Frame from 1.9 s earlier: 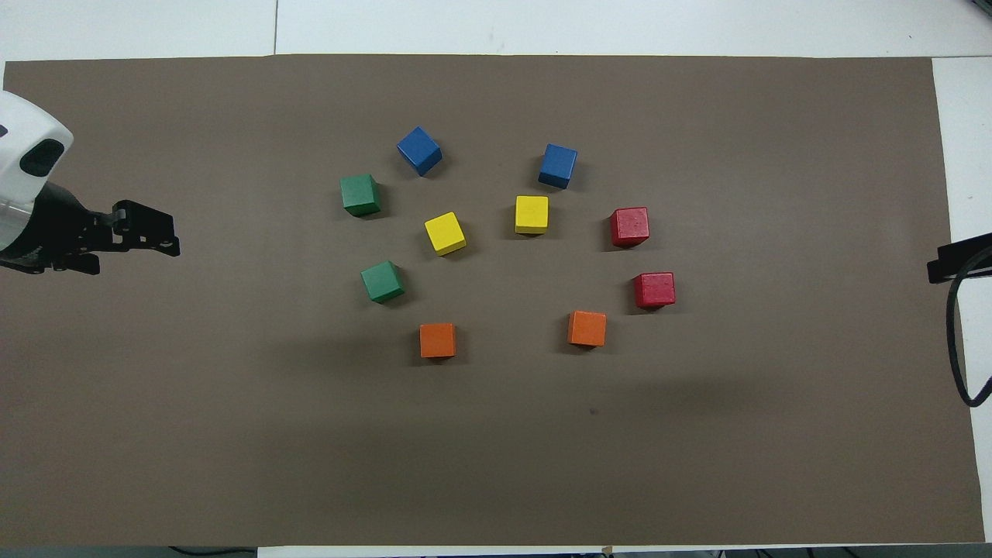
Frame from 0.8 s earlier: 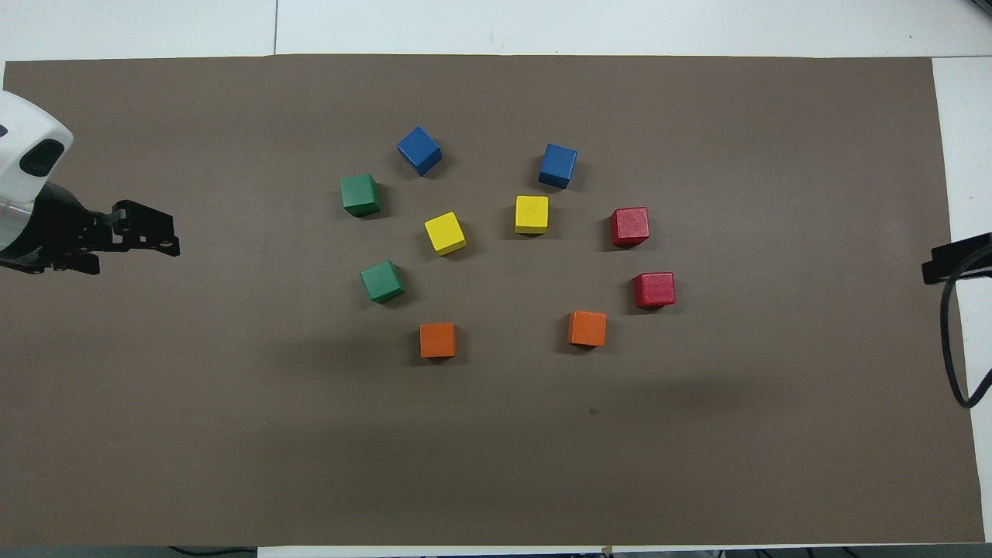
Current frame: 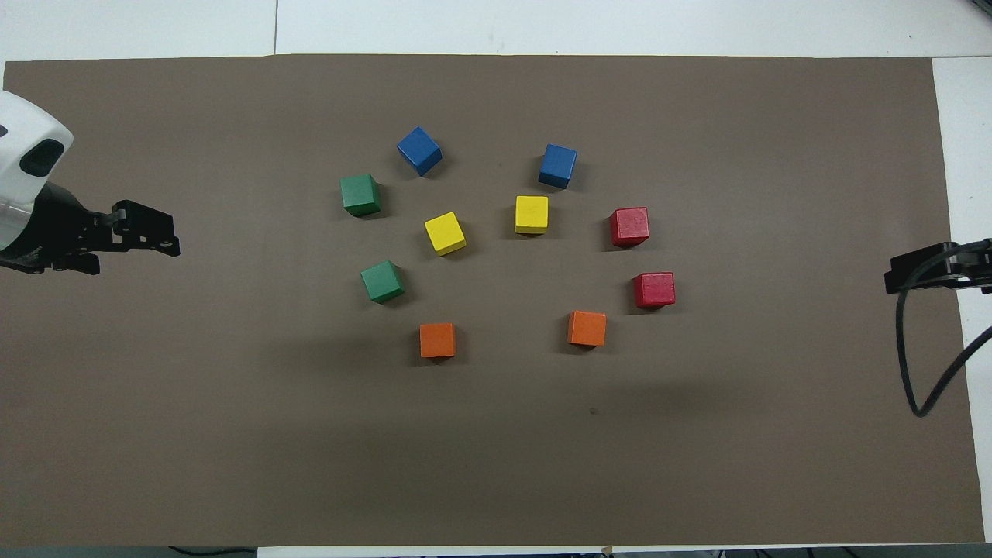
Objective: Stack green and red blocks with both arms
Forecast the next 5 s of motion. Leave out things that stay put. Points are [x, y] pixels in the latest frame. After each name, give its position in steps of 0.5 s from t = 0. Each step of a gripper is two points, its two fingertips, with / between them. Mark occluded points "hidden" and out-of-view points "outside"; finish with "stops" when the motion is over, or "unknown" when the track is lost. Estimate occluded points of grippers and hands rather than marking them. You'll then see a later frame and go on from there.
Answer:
robot's left gripper: [170, 245]/[94, 263] [170, 245]/[94, 263] [170, 245]/[94, 263] [170, 245]/[94, 263] [171, 245]/[95, 263] [187, 232]/[112, 254] [305, 228]/[239, 251] [354, 244]/[295, 264] [397, 257]/[345, 279] [402, 257]/[352, 281] [402, 263]/[353, 288]
robot's right gripper: [940, 273]/[852, 274] [839, 260]/[761, 264] [796, 257]/[726, 262] [756, 252]/[691, 257] [735, 250]/[673, 255] [699, 258]/[640, 262] [696, 267]/[639, 270] [695, 271]/[638, 275] [686, 281]/[630, 286] stops

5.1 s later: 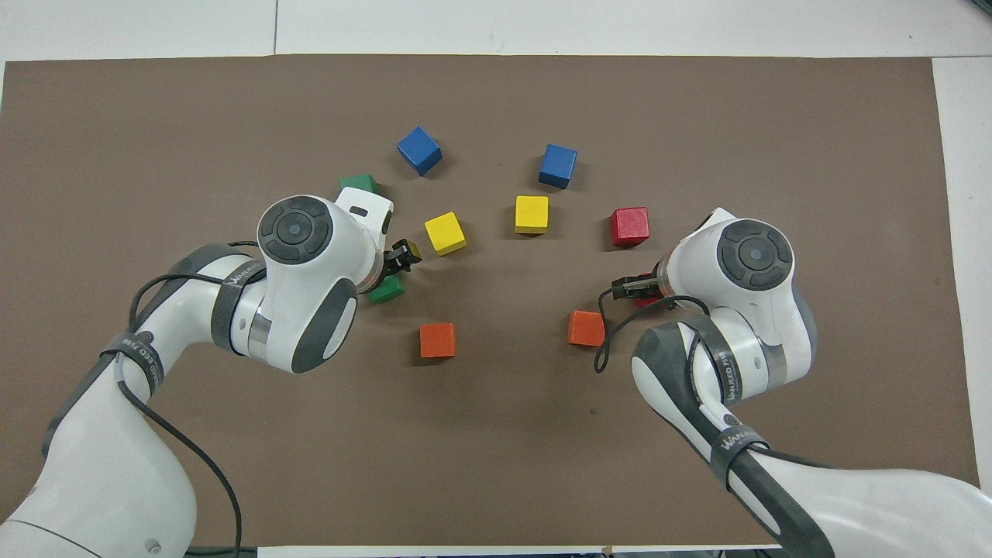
green block: [381, 282] [381, 282] [338, 262] [275, 247] [196, 238] [193, 242] [202, 245] stops
red block: [654, 290] [654, 290] [659, 285] [695, 265] [780, 254] [772, 251] [770, 254] [770, 254] [770, 254] hidden hidden
robot's left gripper: [402, 264]/[354, 289] [395, 272]/[367, 287] [342, 250]/[310, 261] [252, 236]/[218, 238] [208, 237]/[175, 237] [211, 241]/[179, 242] [217, 242]/[185, 244] [221, 243]/[190, 245] [223, 245]/[192, 246] [227, 234]/[173, 237] [261, 174]/[203, 185]
robot's right gripper: [682, 288]/[628, 293] [675, 287]/[631, 291] [674, 281]/[643, 284] [762, 251]/[729, 254] [791, 249]/[758, 252] [787, 250]/[755, 252] [785, 254]/[754, 256] [792, 255]/[749, 258] [807, 238]/[750, 243] [742, 208]/[679, 220] [686, 191]/[625, 204]

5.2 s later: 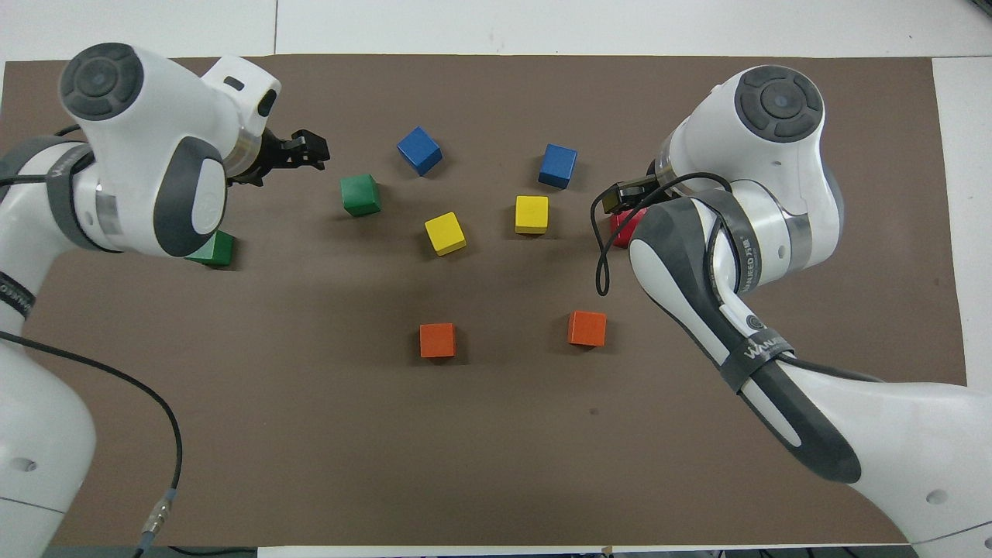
green block: [360, 195] [360, 195] [360, 195] [360, 195] [360, 195] [358, 194] [337, 186] [225, 196] [178, 213] [178, 229] [182, 236]
red block: [629, 226] [629, 226] [629, 226] [629, 226] [629, 226] [629, 226] [629, 226] [663, 214] [729, 223] [799, 243] [788, 253]
robot's left gripper: [314, 161]/[258, 176] [359, 162]/[305, 179] [379, 174]/[328, 193] [381, 179]/[332, 198] [383, 181]/[334, 200] [378, 185]/[343, 200] [331, 176]/[299, 186] [222, 197]/[185, 196] [190, 214]/[155, 213] [197, 229]/[162, 227] [203, 236]/[170, 234]
robot's right gripper: [677, 195]/[619, 206] [681, 210]/[625, 217] [674, 218]/[619, 224] [662, 221]/[607, 225] [665, 224]/[611, 226] [658, 223]/[606, 225] [648, 226]/[607, 227] [660, 220]/[628, 220] [750, 210]/[714, 211] [820, 242]/[785, 243] [810, 256]/[776, 257]

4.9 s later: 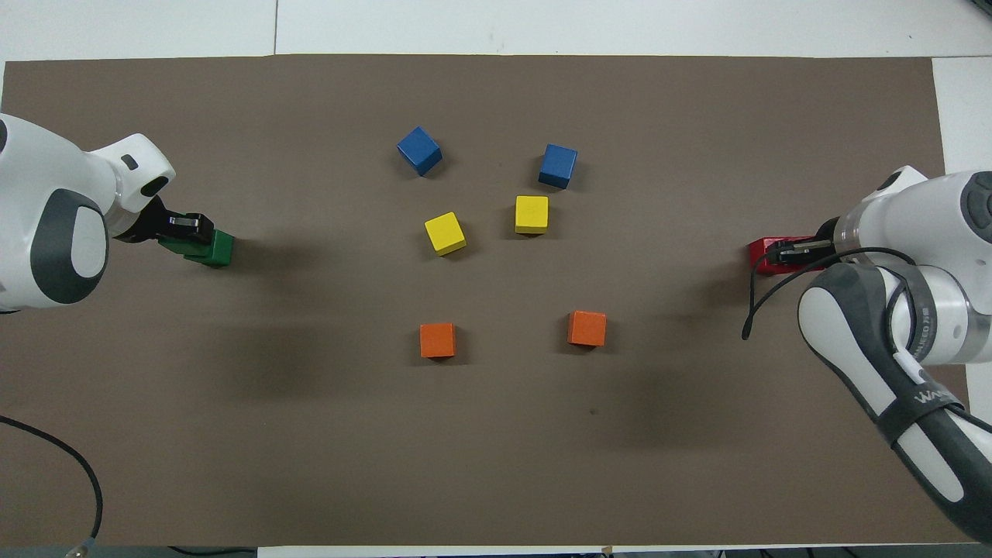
robot's left gripper: [204, 235]/[170, 234] [193, 238]/[160, 236] [199, 239]/[166, 237] [201, 239]/[168, 237] [202, 240]/[169, 238] [213, 240]/[156, 236] [179, 223]/[115, 218] [126, 227]/[52, 222] [110, 248]/[32, 247] [117, 247]/[38, 251] [124, 232]/[41, 235]
robot's right gripper: [811, 254]/[777, 256] [806, 255]/[773, 256] [803, 258]/[770, 259] [804, 260]/[771, 261] [804, 260]/[772, 261] [805, 252]/[772, 253] [804, 250]/[771, 251] [802, 250]/[770, 251] [808, 247]/[766, 249] [821, 246]/[763, 248] [843, 212]/[777, 216]

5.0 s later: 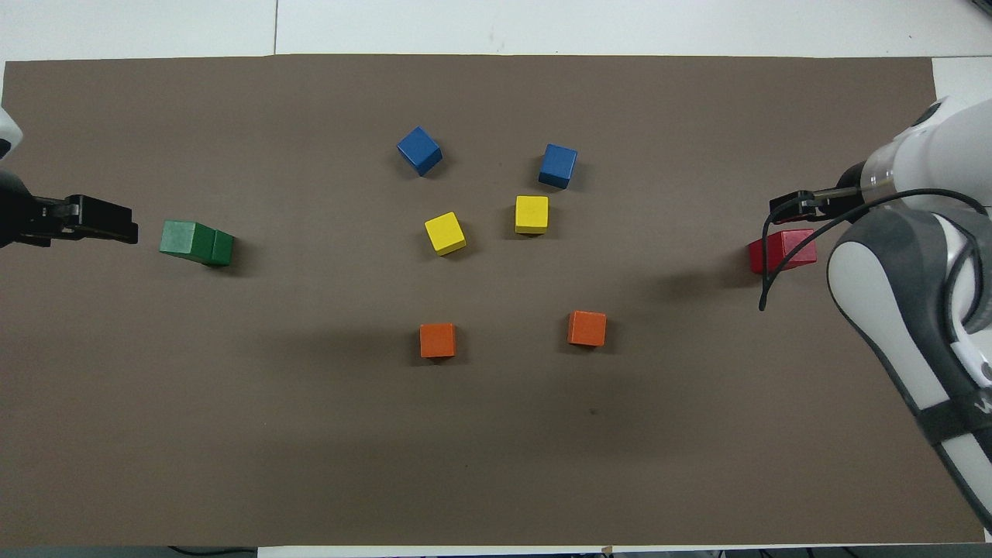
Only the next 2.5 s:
robot's left gripper: [124, 232]/[41, 235] [161, 235]/[78, 237] [146, 237]/[64, 240] stops
robot's right gripper: [843, 212]/[777, 216] [937, 220]/[849, 225] [971, 221]/[877, 225] [990, 244]/[899, 241] [989, 251]/[899, 248] [988, 253]/[897, 251]

